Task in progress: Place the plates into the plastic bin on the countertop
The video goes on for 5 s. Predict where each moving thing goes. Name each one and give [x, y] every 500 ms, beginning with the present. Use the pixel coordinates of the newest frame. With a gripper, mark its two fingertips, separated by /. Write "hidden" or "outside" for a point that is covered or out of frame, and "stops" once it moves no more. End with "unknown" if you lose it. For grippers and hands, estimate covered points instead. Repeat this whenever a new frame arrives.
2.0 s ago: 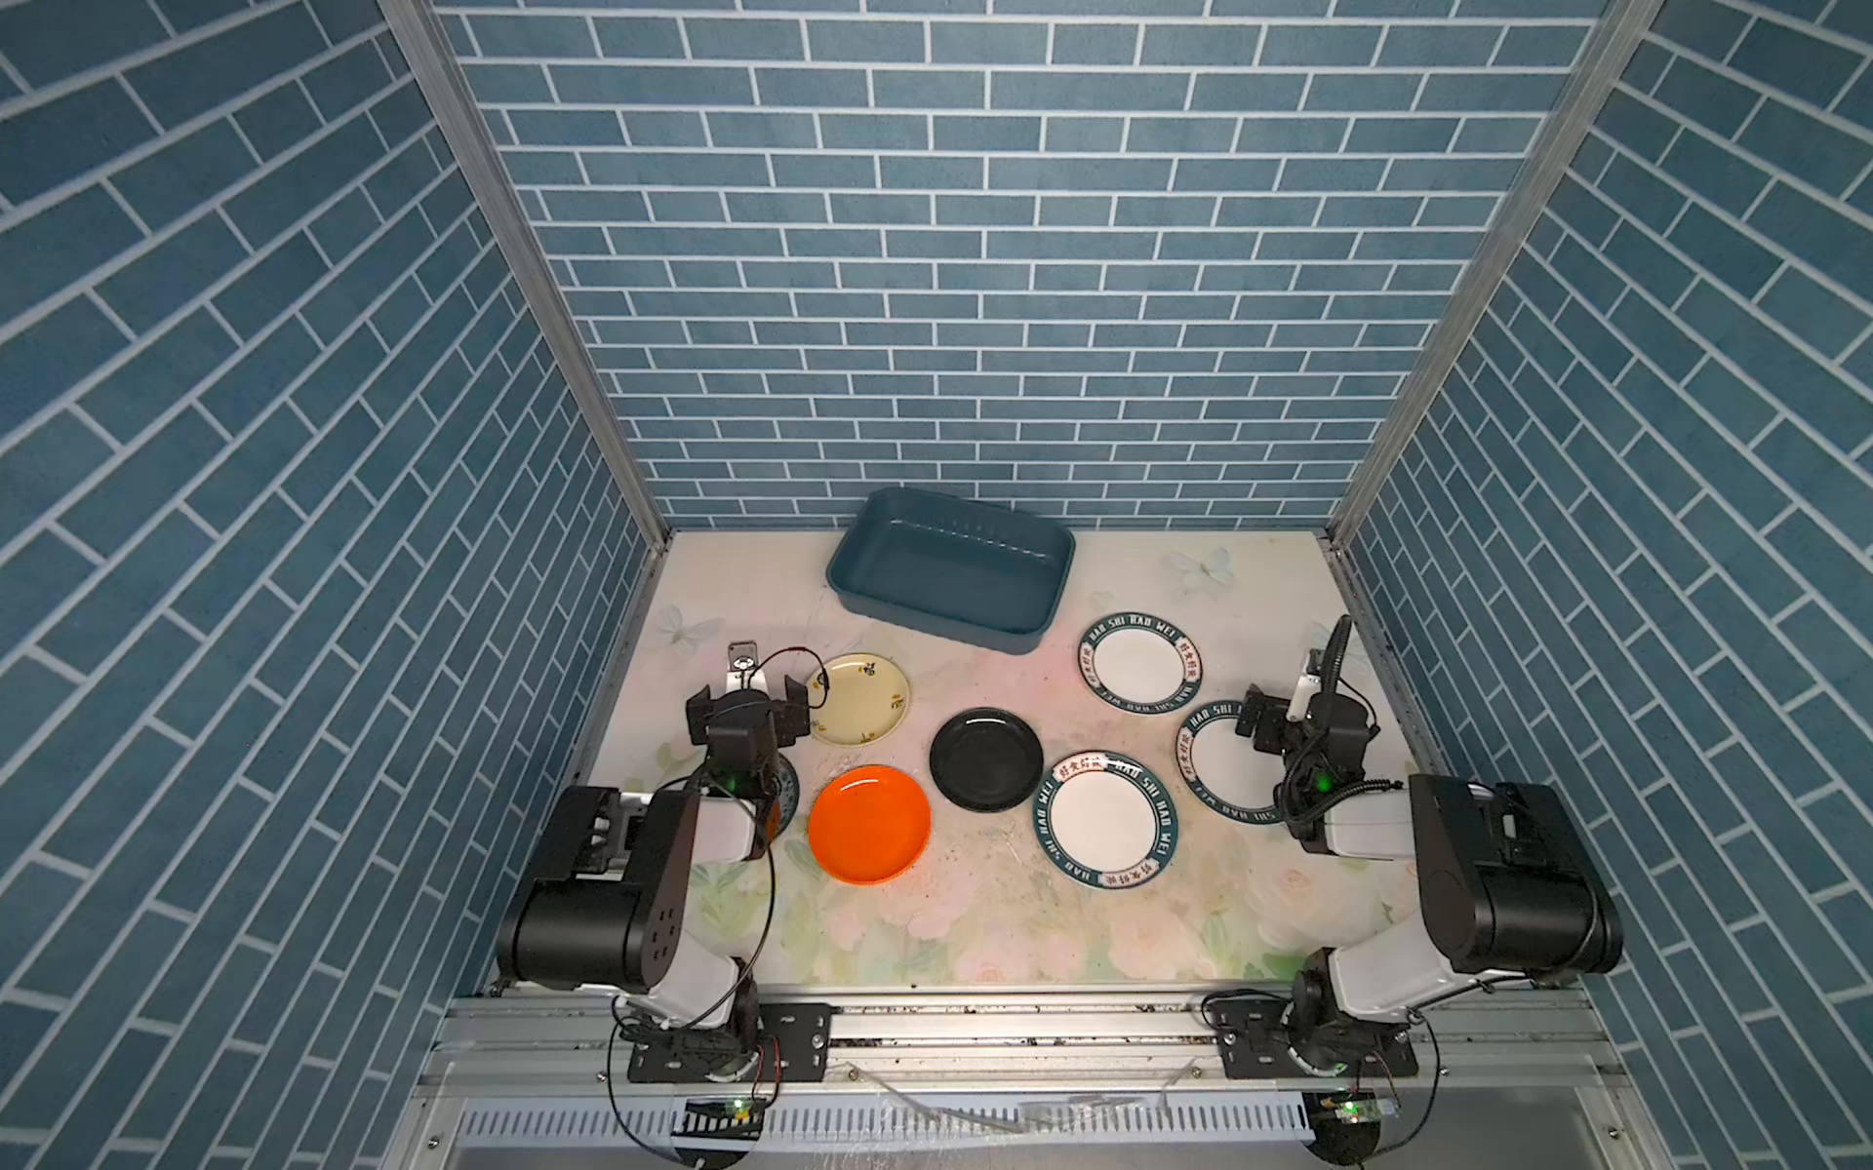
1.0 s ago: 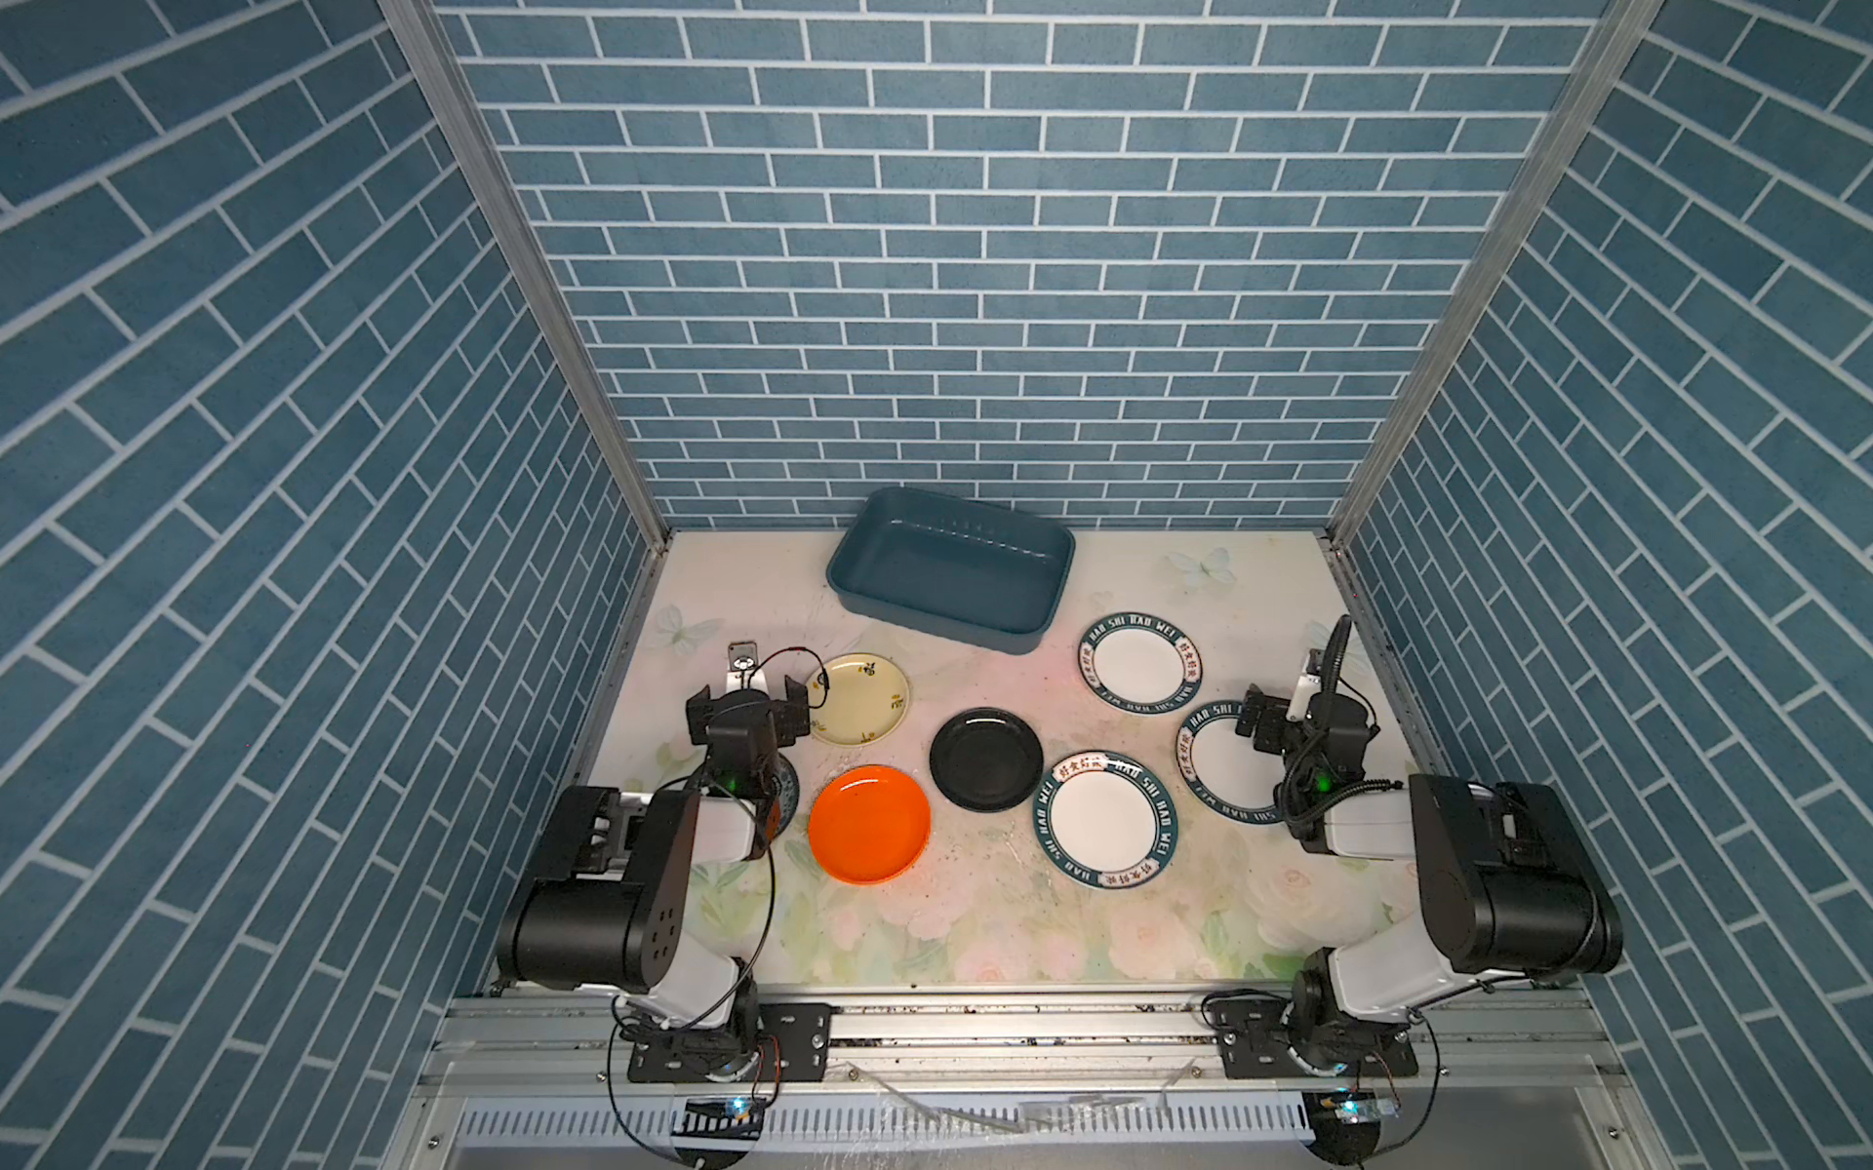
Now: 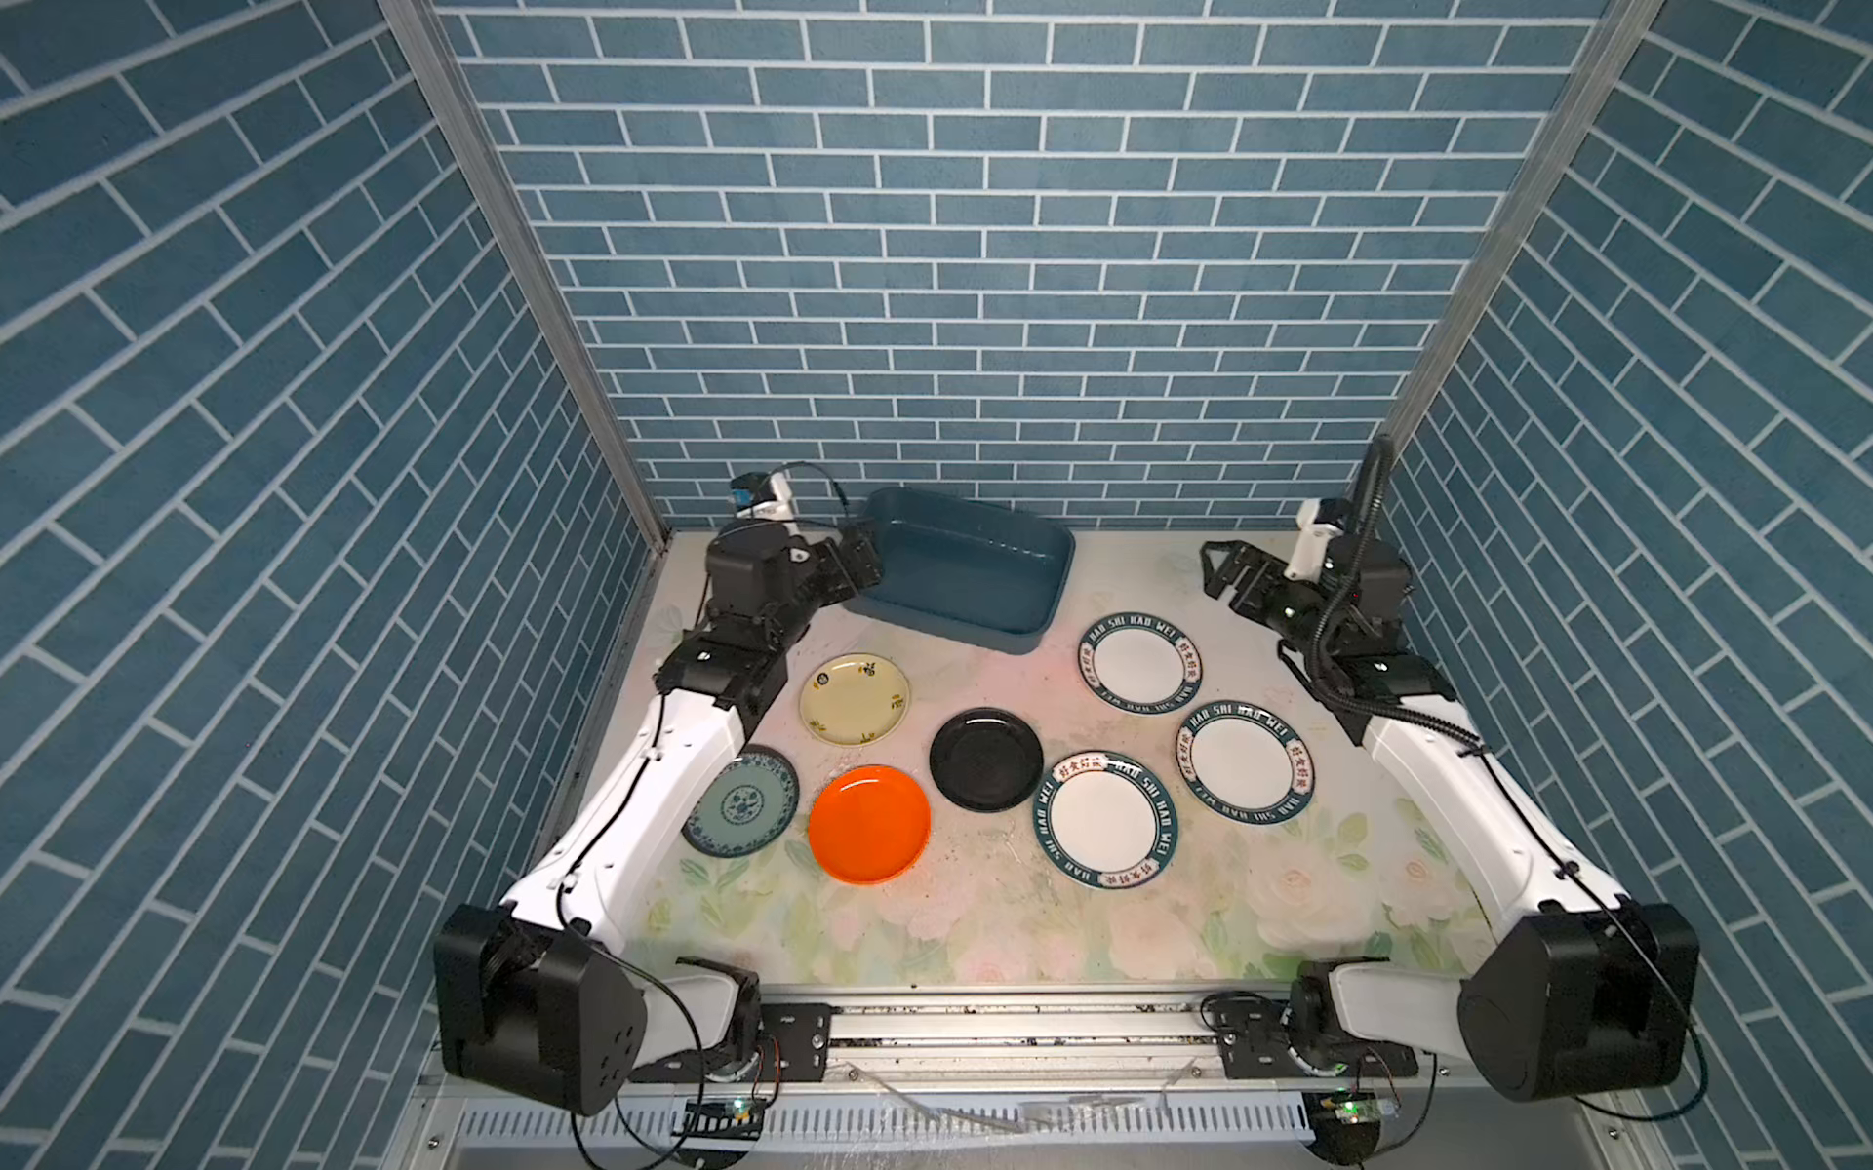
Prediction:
white plate with green lettered rim: [1138, 661] [1138, 661] [1138, 661] [1138, 661] [1138, 661] [1139, 661] [1142, 661] [1150, 658] [1161, 653] [1140, 541] [999, 551]
left gripper: [852, 526]/[878, 565] [934, 526]/[954, 565] [978, 529]/[989, 556] [1033, 597]/[1021, 629] [1089, 635]/[1092, 667] [1103, 660]/[1096, 683] [1111, 671]/[1103, 688] [1106, 676]/[1103, 690] [1114, 667]/[1112, 682] [1085, 561]/[1082, 572] [952, 556]/[949, 567]
right gripper: [1209, 544]/[1209, 591] [1089, 518]/[1115, 562] [1130, 532]/[1124, 567] [1200, 541]/[1179, 579] [1202, 572]/[1178, 606] [1184, 588]/[1160, 620] [1176, 591]/[1152, 620] [1174, 594]/[1147, 623] [1182, 534]/[1210, 568] [1218, 491]/[1239, 526] [1234, 510]/[1244, 545]

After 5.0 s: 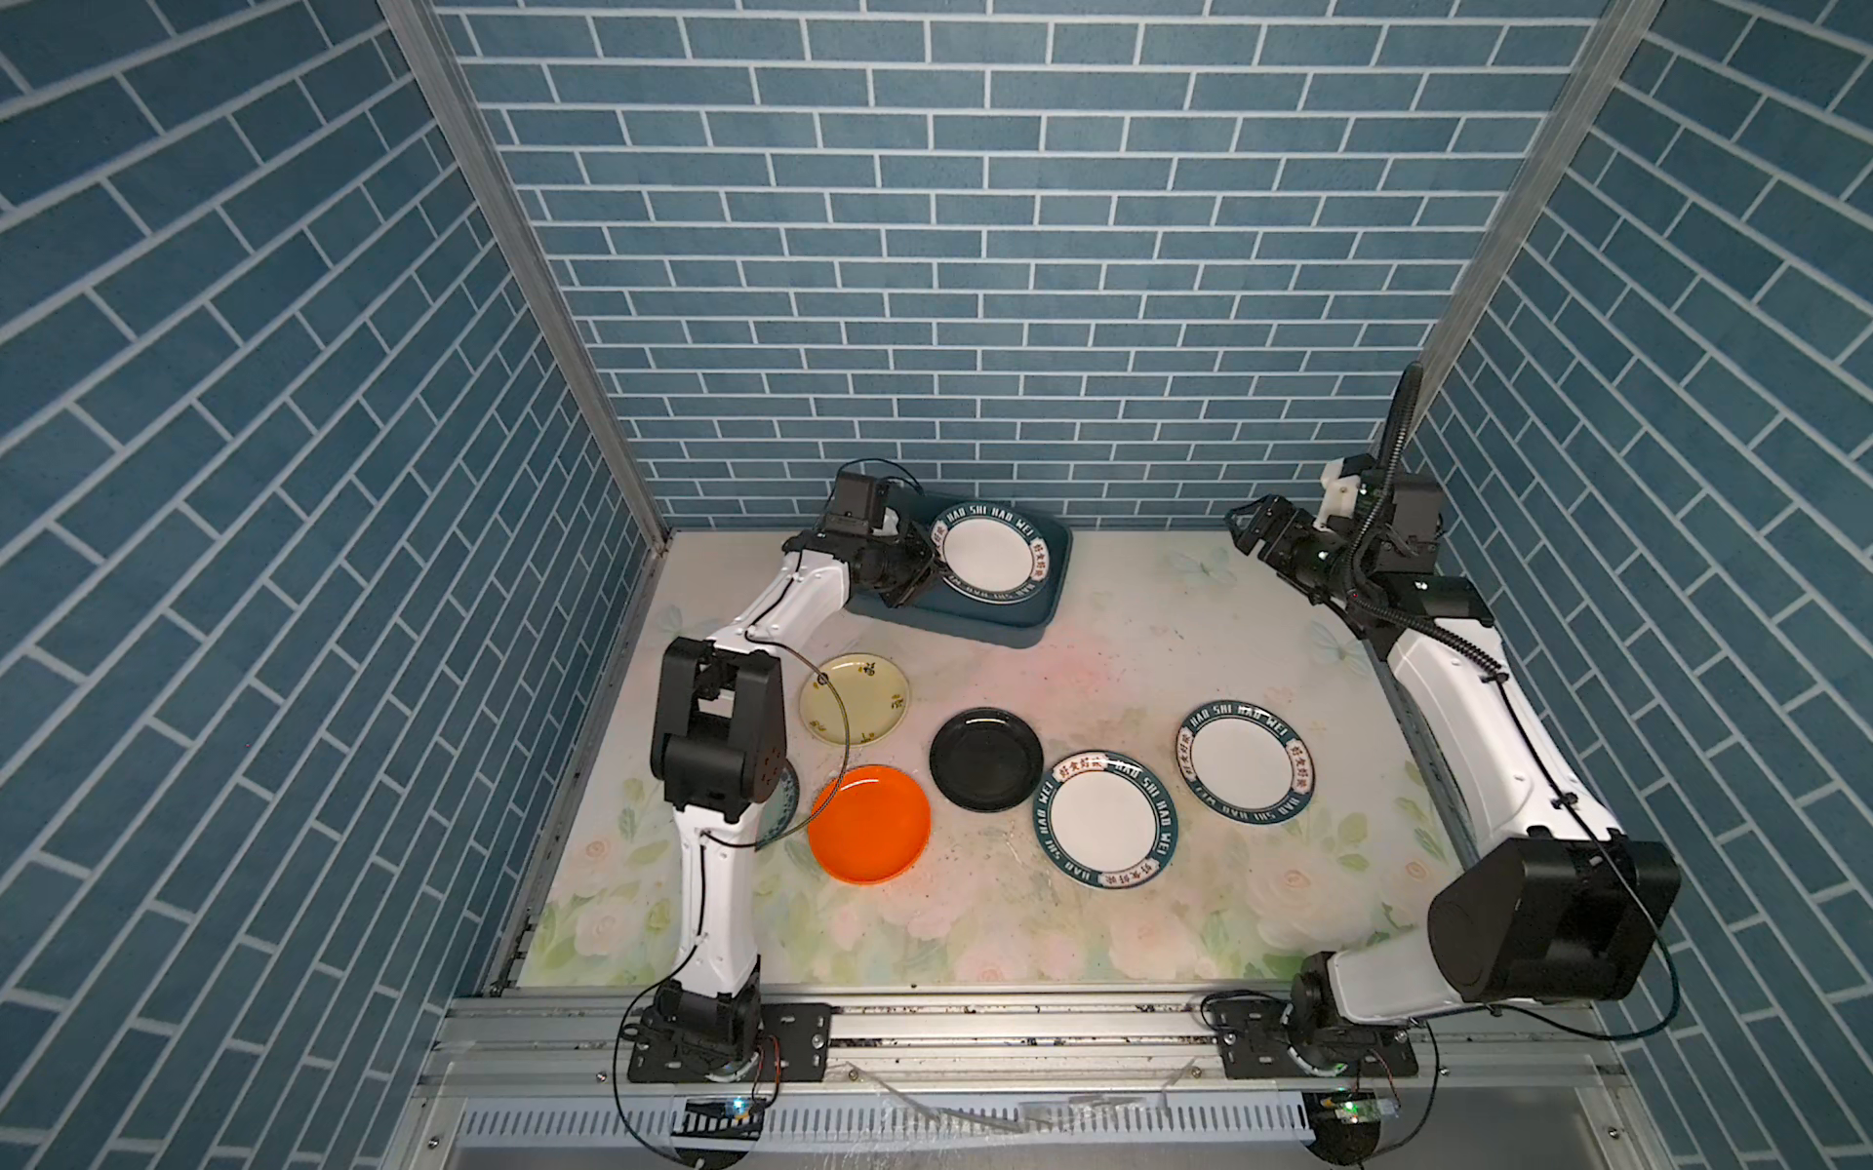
white plate with green lettered rim: [989, 553] [991, 578] [995, 591] stops
white plate with green lettered rim: [1103, 819] [1103, 819] [1103, 819] [1103, 819] [1103, 819] [1103, 819] [1103, 819] [1104, 818] [1106, 814] [1118, 797] [1095, 687]
left gripper: [942, 556]/[939, 567] [949, 577]/[946, 590] [963, 569]/[952, 599] [970, 556]/[958, 584] [984, 582]/[973, 609] [1019, 712]/[1010, 745] [1037, 779]/[1026, 809] [1051, 796]/[1043, 818] [1063, 798]/[1059, 814] [1077, 782]/[1074, 794] [1052, 682]/[1049, 694]
right gripper: [1235, 512]/[1244, 547] [1245, 514]/[1248, 547] [1250, 517]/[1249, 549] [1257, 548]/[1244, 583] [1248, 591]/[1228, 628] [1199, 666]/[1179, 700] [1169, 714]/[1147, 748] [1149, 731]/[1126, 766] [1133, 741]/[1115, 776] [1125, 701]/[1107, 734] [1152, 606]/[1160, 648]

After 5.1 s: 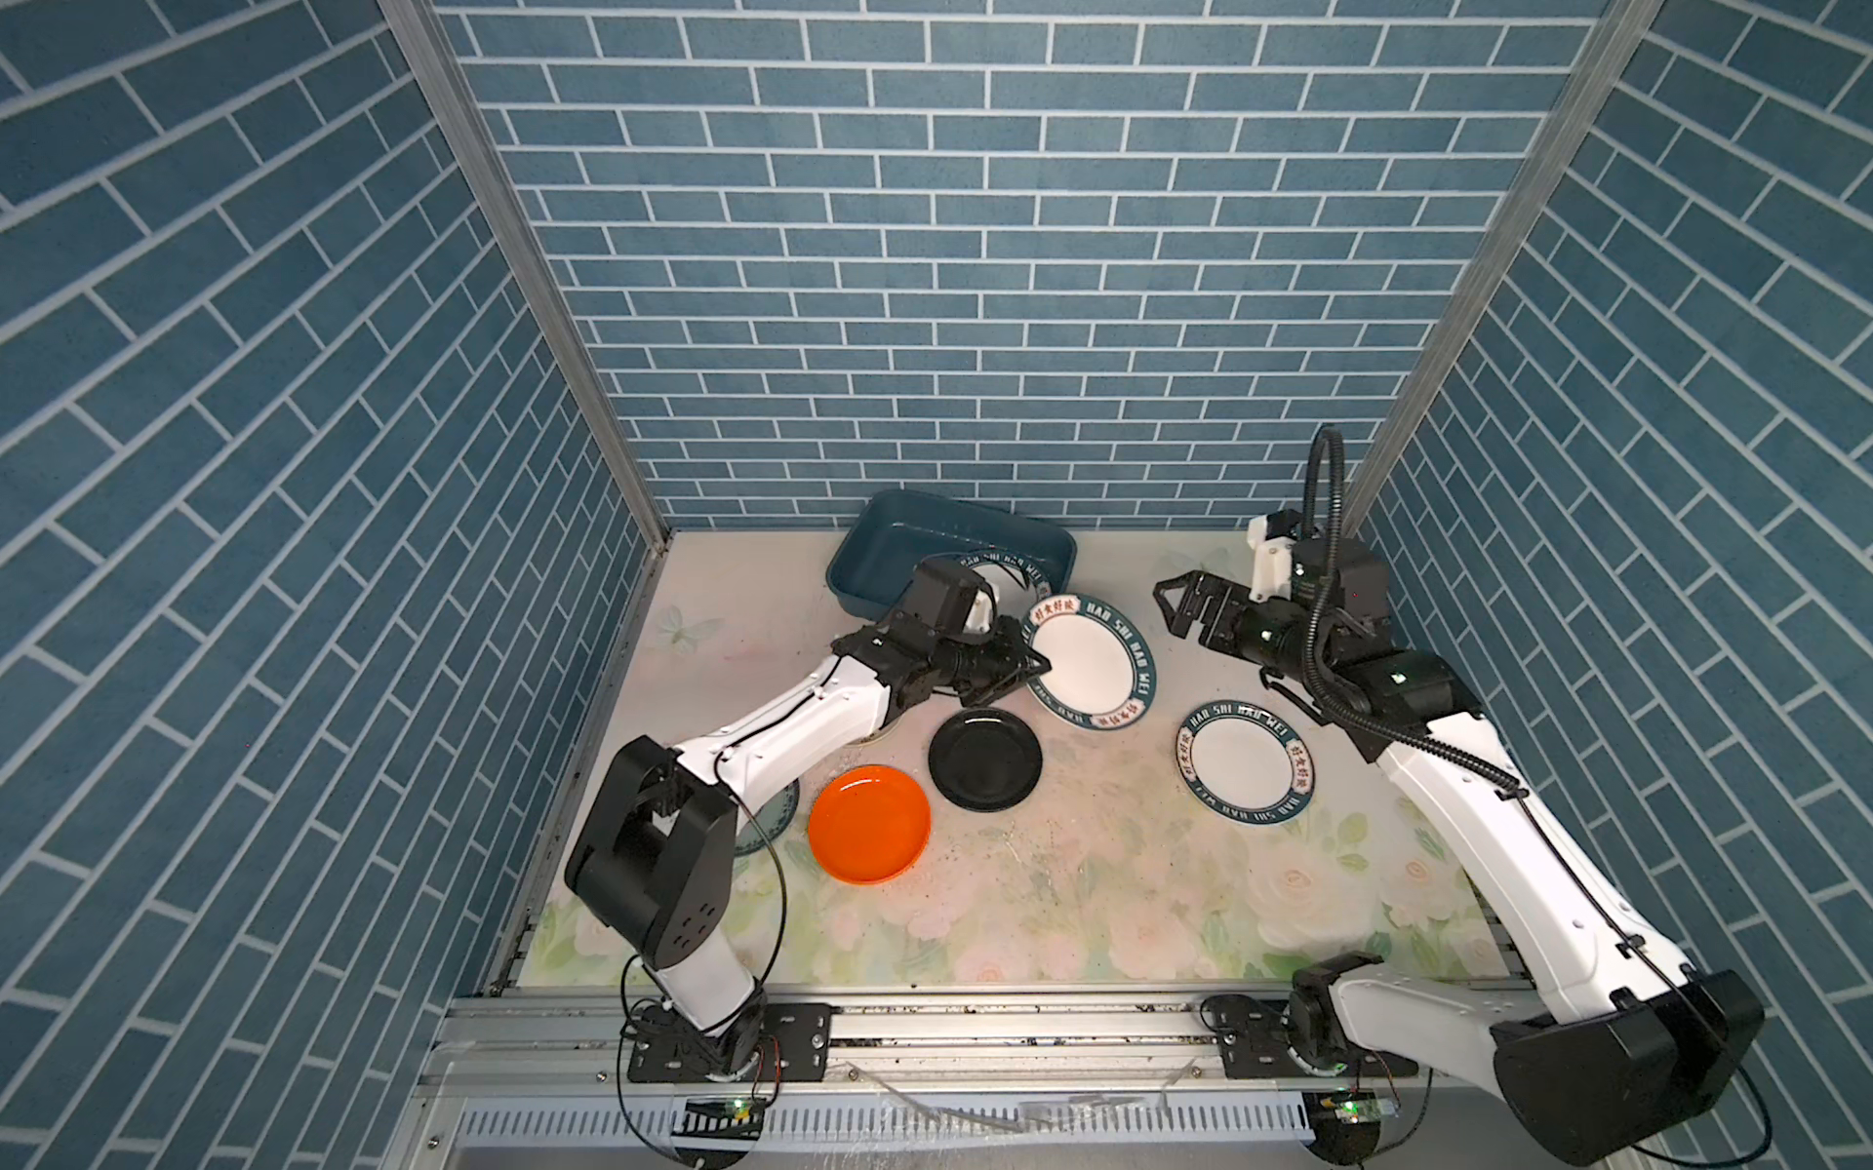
white plate with green lettered rim: [1089, 661] [1017, 574] [992, 574] [993, 580] stops
left gripper: [1045, 658]/[1042, 670] [981, 579]/[975, 590] [961, 574]/[955, 586] [968, 574]/[959, 587] [972, 563]/[957, 585] [967, 558]/[947, 590] [971, 563]/[951, 594] [988, 561]/[969, 590] [1042, 544]/[1030, 570] [1147, 653]/[1155, 685] [1185, 714]/[1191, 743]
right gripper: [1159, 585]/[1174, 629] [1171, 559]/[1182, 601] [1169, 540]/[1172, 578] [1168, 529]/[1164, 567] [1167, 529]/[1162, 567] [1165, 529]/[1162, 567] [1170, 532]/[1166, 571] [1188, 544]/[1179, 584] [1244, 585]/[1223, 623] [1281, 673]/[1255, 709] [1307, 694]/[1282, 723]

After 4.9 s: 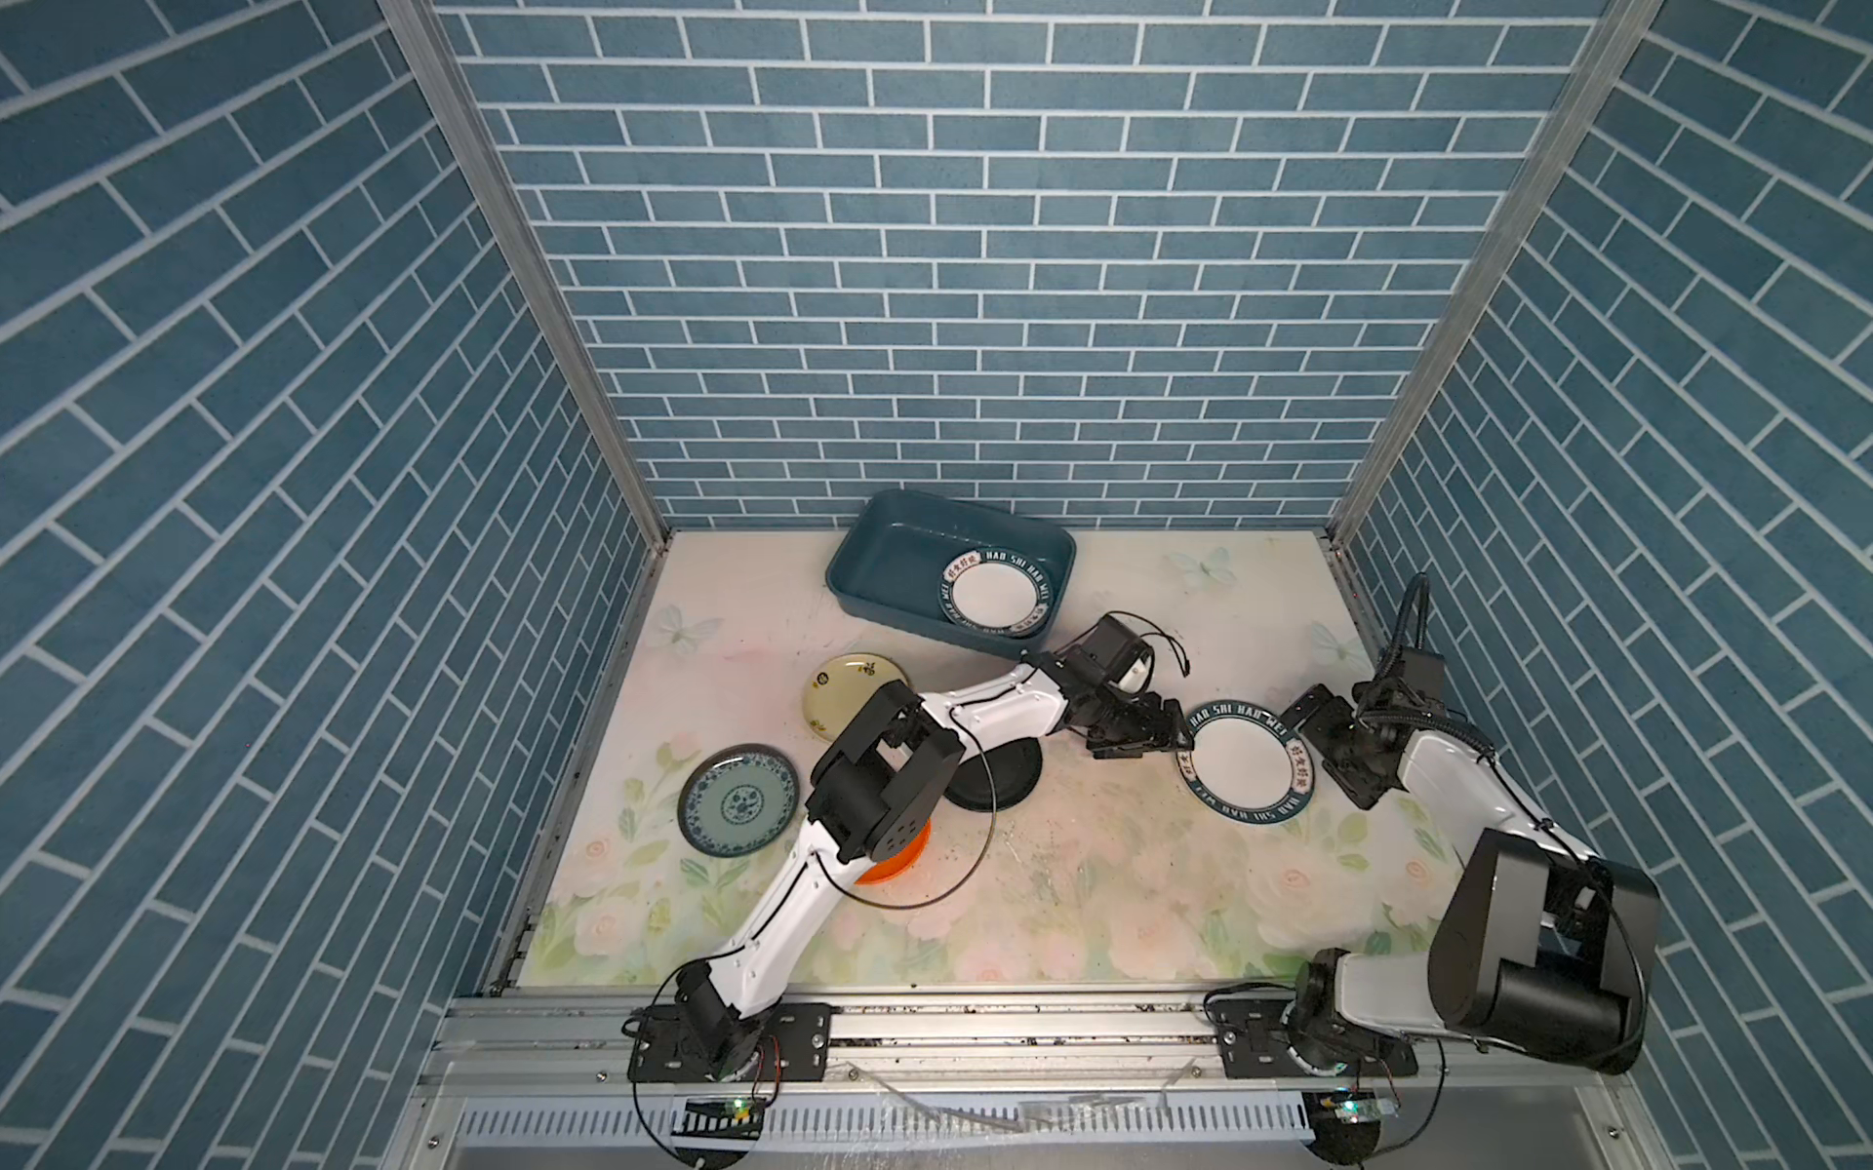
white plate with green lettered rim: [1244, 760] [1241, 760] [1234, 749] [1215, 703] [1128, 615] [1001, 542] [993, 570] [995, 584] stops
left gripper: [1179, 711]/[1185, 743] [1200, 722]/[1209, 743] [1188, 732]/[1193, 745] [1171, 695]/[1170, 707] [1088, 615]/[1084, 627] [969, 546]/[963, 558] [965, 565]/[958, 578] [974, 570]/[965, 585] [969, 565]/[954, 594] [973, 565]/[958, 593] [992, 565]/[975, 591]
right gripper: [1311, 690]/[1285, 720] [1296, 705]/[1276, 734] [1290, 700]/[1264, 727] [1292, 666]/[1284, 696] [1281, 591]/[1298, 626] [1233, 536]/[1250, 571] [1207, 538]/[1221, 571] stops

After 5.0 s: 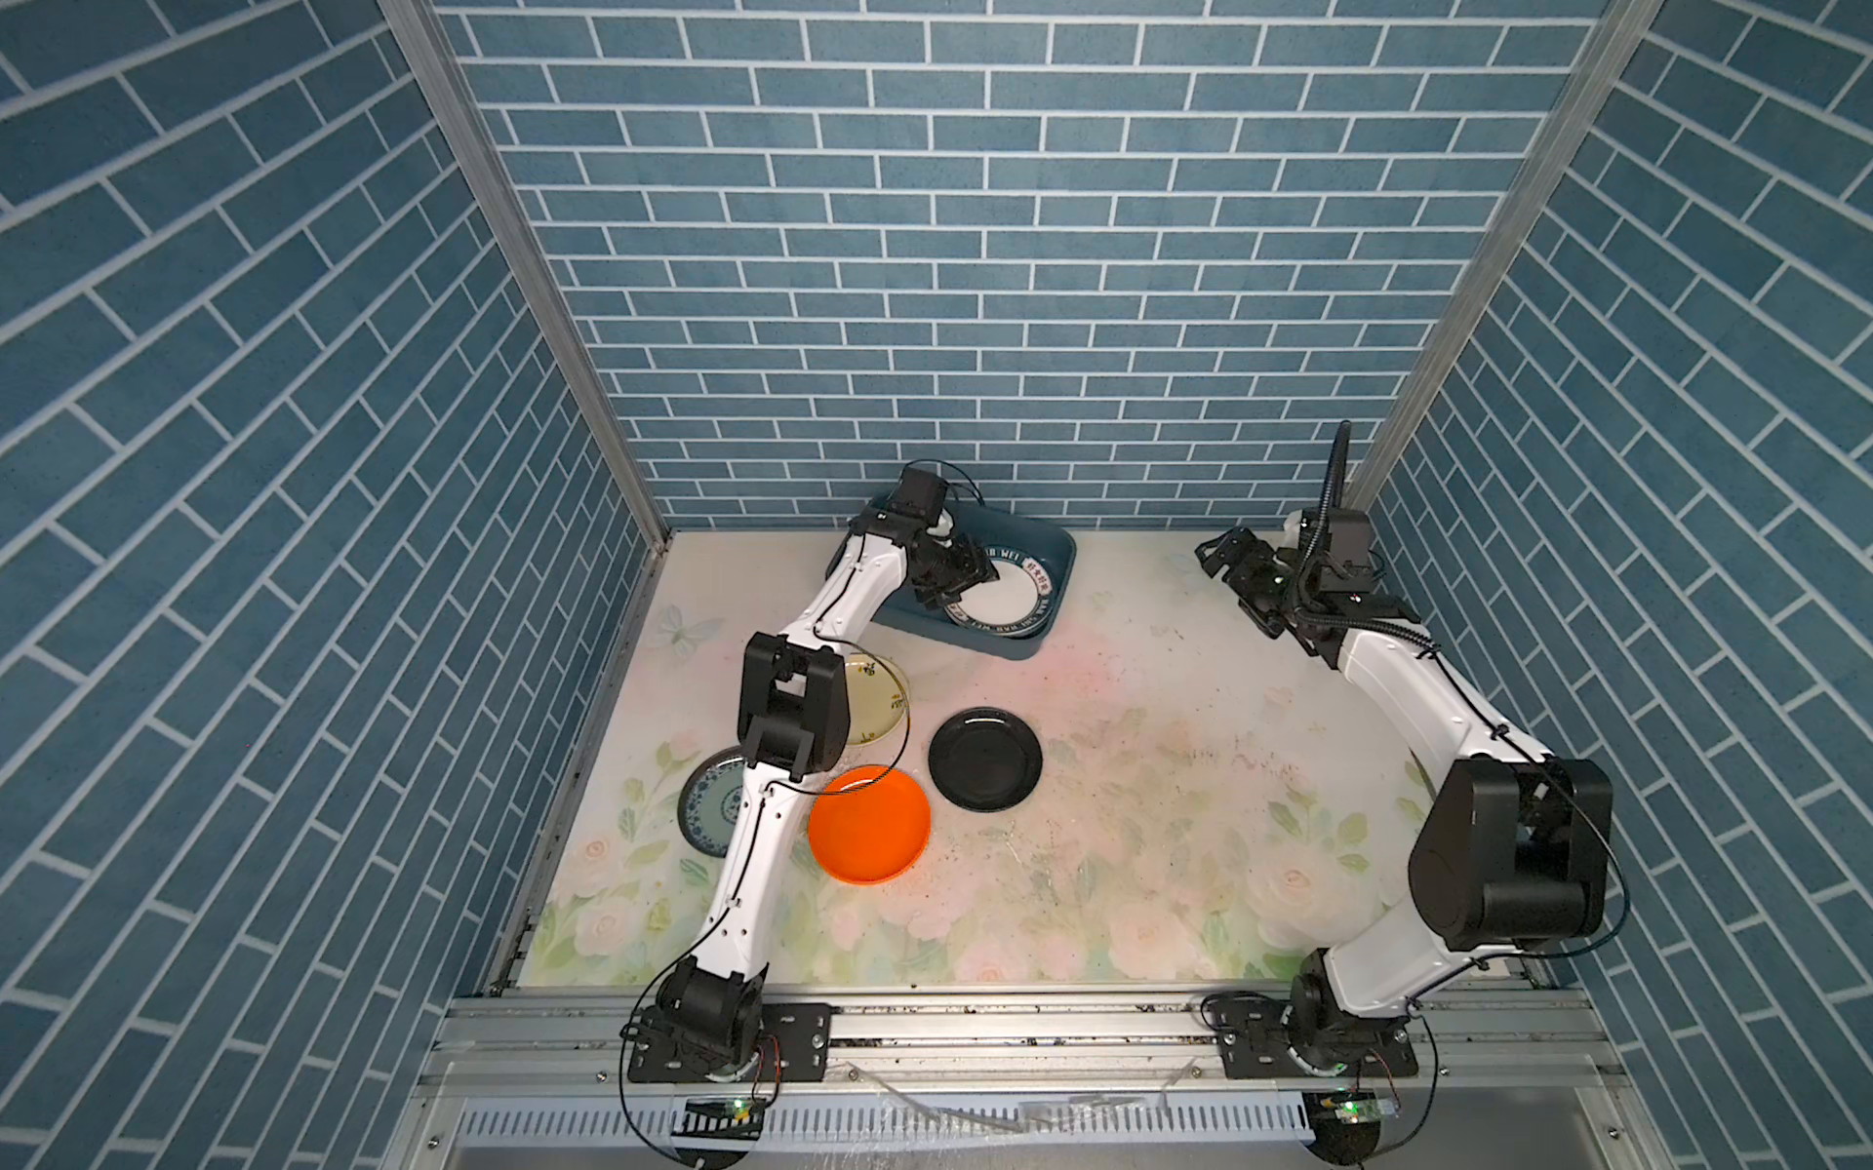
black plate: [986, 758] [986, 758] [986, 758] [986, 758] [986, 758] [991, 758] [1004, 760] [1008, 746] [1010, 700] [1006, 633] [996, 592]
left gripper: [992, 565]/[975, 591] [956, 604]/[937, 633] [927, 647]/[906, 680] [939, 720]/[919, 752] [958, 715]/[943, 744] [953, 725]/[948, 752] [957, 740]/[954, 760] [960, 733]/[957, 748] [961, 689]/[957, 703] [962, 622]/[956, 636] [961, 583]/[955, 595]
right gripper: [1197, 547]/[1212, 573] [1148, 569]/[1171, 595] [1100, 592]/[1124, 619] [1057, 623]/[1042, 652] [1038, 662]/[1021, 692] [1032, 671]/[1016, 703] [1021, 682]/[1010, 714] [1024, 682]/[1012, 715] [1056, 636]/[1059, 671] [1106, 560]/[1128, 594] [1119, 540]/[1137, 573]

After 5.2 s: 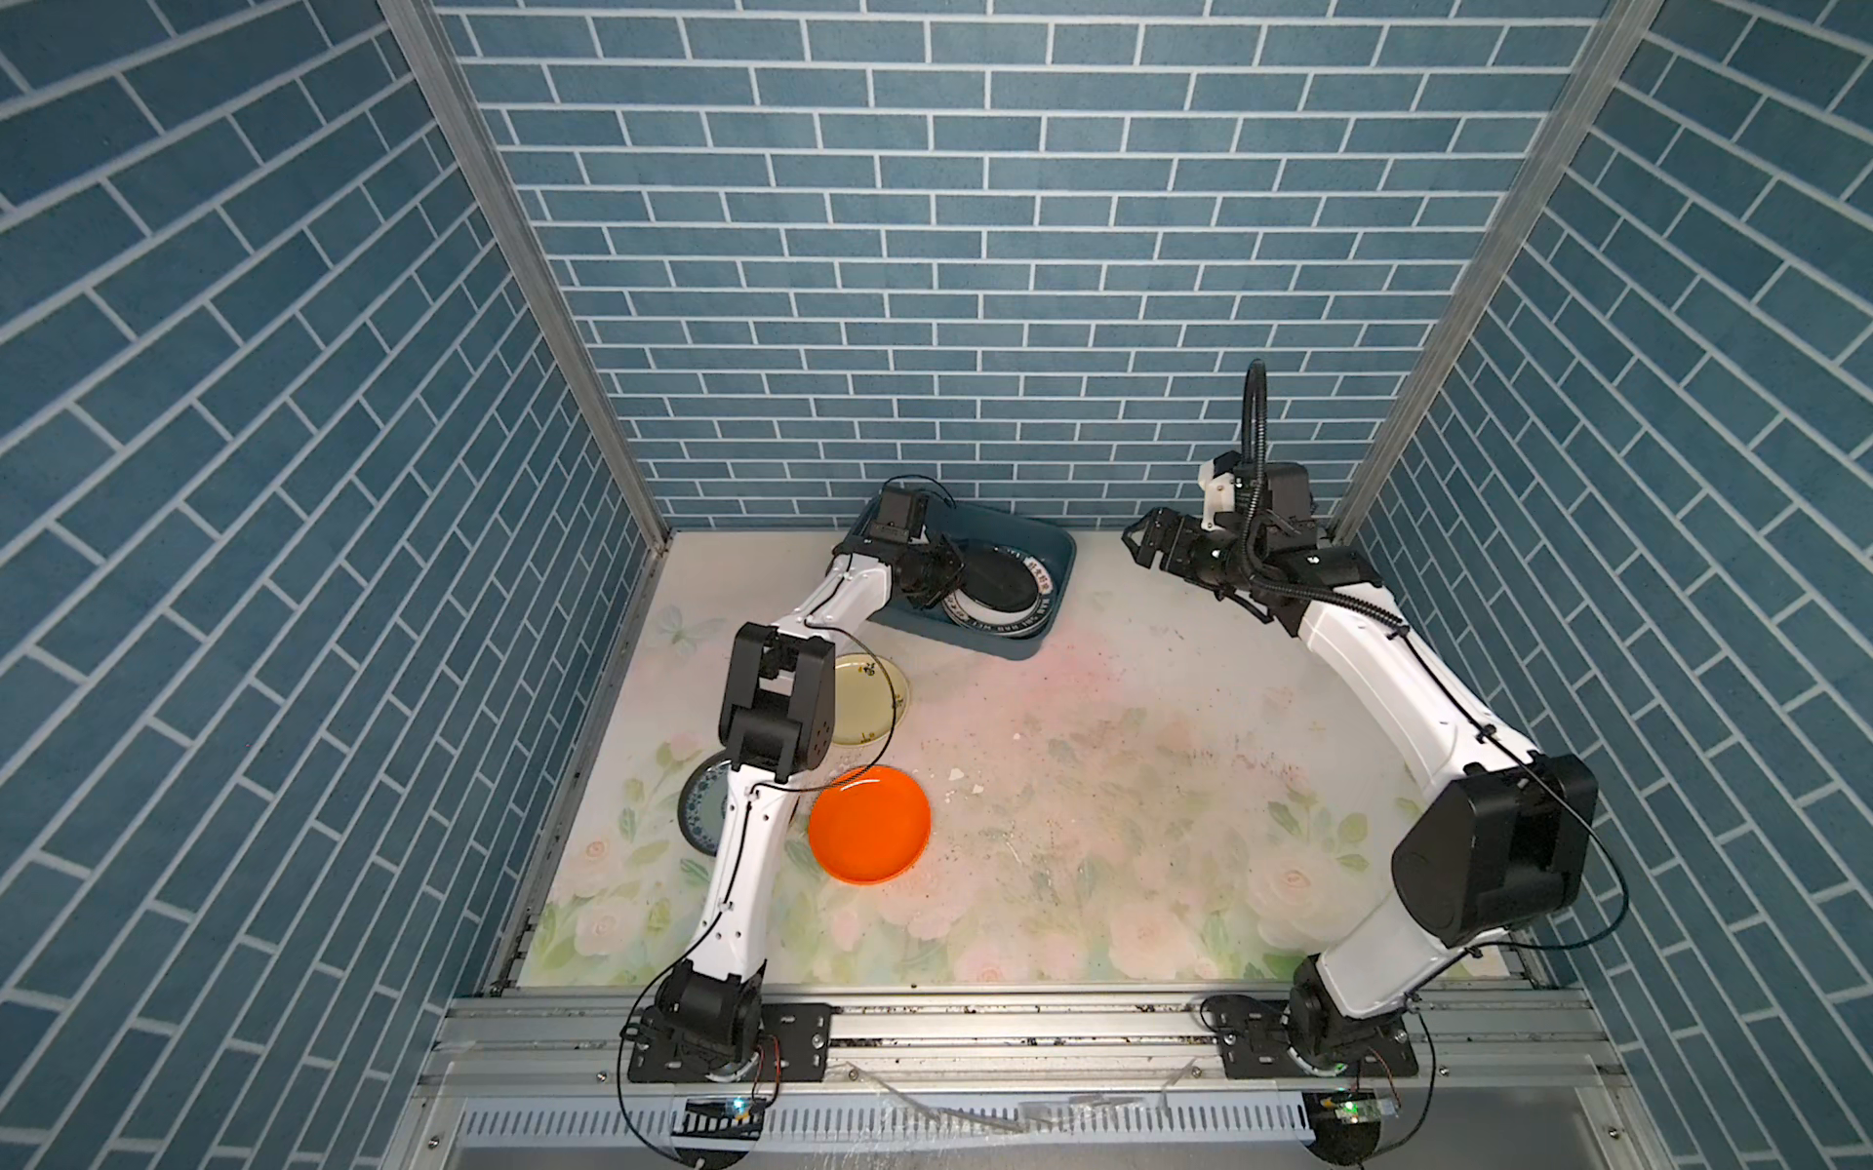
orange plate: [869, 822] [869, 822] [869, 822] [869, 822] [869, 822] [869, 822] [874, 818] [880, 814] [886, 807] [896, 790] [898, 766]
left gripper: [960, 567]/[954, 579] [970, 558]/[958, 581] [965, 550]/[945, 584] [928, 564]/[909, 597] [884, 691]/[860, 728] [840, 819]/[811, 860] [845, 821]/[821, 856] [850, 823]/[831, 852] [855, 823]/[841, 845] [857, 815]/[847, 831] [857, 793]/[849, 804]
right gripper: [1124, 532]/[1141, 565] [1128, 535]/[1141, 567] [1130, 541]/[1140, 573] [1118, 571]/[1126, 603] [1058, 621]/[1078, 648] [998, 670]/[1030, 693] [971, 687]/[988, 715] [944, 703]/[947, 737] [921, 718]/[912, 756] [914, 724]/[906, 762] [928, 693]/[925, 731]

